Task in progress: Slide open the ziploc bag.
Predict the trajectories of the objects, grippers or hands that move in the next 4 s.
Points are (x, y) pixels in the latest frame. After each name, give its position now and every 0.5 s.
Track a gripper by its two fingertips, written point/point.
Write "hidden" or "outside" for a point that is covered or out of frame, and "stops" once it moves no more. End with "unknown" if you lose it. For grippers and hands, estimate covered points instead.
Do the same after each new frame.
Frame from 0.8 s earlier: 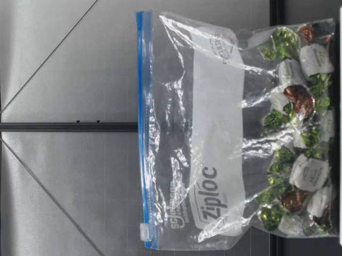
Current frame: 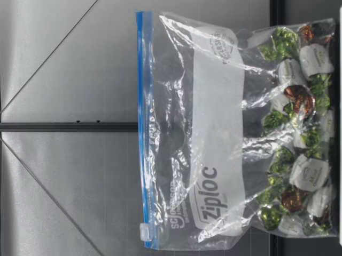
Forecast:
robot's left gripper: outside outside (176, 251)/outside (161, 247)/(160, 247) (160, 245)/(160, 246) (161, 246)/(161, 246) (161, 246)/(161, 246) (167, 253)/(167, 253) outside
robot's right gripper: outside outside outside/(29, 137) (67, 220)/(98, 203) (117, 235)/(137, 216) (137, 223)/(145, 215) (150, 207)/(152, 206) (151, 120)/(152, 121) (148, 28)/(149, 30)

